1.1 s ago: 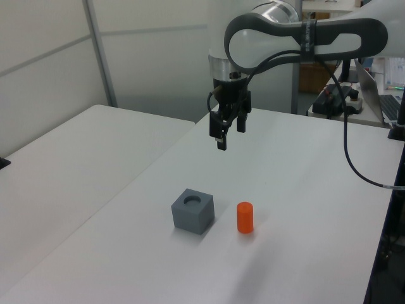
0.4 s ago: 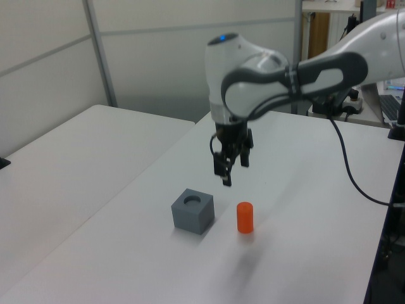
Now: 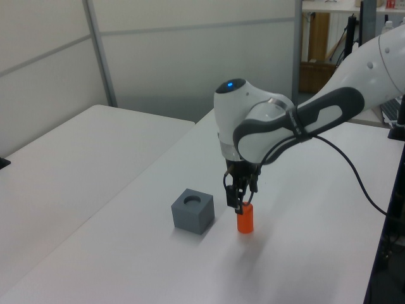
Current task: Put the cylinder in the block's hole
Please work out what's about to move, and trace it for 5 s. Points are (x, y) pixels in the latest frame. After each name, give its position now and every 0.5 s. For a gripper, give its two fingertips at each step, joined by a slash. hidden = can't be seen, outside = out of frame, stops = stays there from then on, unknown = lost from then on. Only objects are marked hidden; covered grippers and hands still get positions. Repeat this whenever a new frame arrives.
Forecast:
orange cylinder: (245, 217) (245, 217) (247, 213) (236, 189) (215, 172) (202, 179) (201, 183) (199, 186) (197, 189) (195, 190) (193, 192)
gripper: (253, 192)/(240, 213) (256, 200)/(243, 220) (254, 206)/(247, 217) (243, 180)/(235, 191) (221, 164)/(213, 174) (209, 171)/(200, 181) (208, 176)/(199, 186) (206, 179)/(198, 189) (204, 180)/(196, 190) (202, 182)/(194, 192) (200, 184)/(192, 194)

